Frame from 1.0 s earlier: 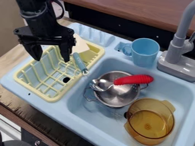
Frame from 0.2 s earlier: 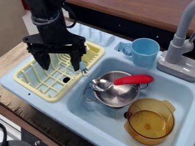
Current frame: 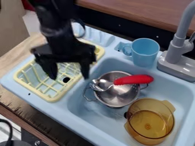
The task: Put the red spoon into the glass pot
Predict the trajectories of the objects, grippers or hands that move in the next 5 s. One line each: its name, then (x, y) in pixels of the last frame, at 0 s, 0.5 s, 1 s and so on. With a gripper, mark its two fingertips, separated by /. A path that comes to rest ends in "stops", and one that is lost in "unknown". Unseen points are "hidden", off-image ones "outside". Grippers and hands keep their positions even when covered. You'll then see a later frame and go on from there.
red-handled spoon: (121, 83) (121, 83) (121, 83) (121, 83) (121, 83) (121, 83) (121, 83) (121, 83) (121, 83) (121, 84) (116, 81)
black robot gripper: (54, 80)/(86, 79) (71, 91)/(104, 91) (91, 81)/(122, 85) (100, 74)/(122, 89) (108, 71)/(122, 92) (114, 73)/(125, 96) (114, 75)/(124, 96) (113, 78)/(122, 96) (115, 82)/(121, 92) (114, 84)/(119, 93) (110, 81)/(115, 90)

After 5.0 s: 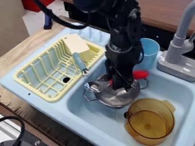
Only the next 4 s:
red-handled spoon: (116, 81) (114, 84) (120, 92) (131, 95) (146, 99) (154, 106) (158, 111) (157, 114) (156, 116)
amber glass pot: (150, 121) (150, 121) (150, 121) (150, 121) (150, 121) (150, 121) (150, 121) (152, 123) (154, 124)
black robot gripper: (110, 81)/(115, 90) (108, 84)/(113, 93) (113, 92)/(119, 102) (123, 95)/(133, 105) (139, 99)/(152, 108) (148, 105)/(162, 112) (151, 109)/(166, 115) (146, 113)/(167, 121) (141, 112)/(171, 123)

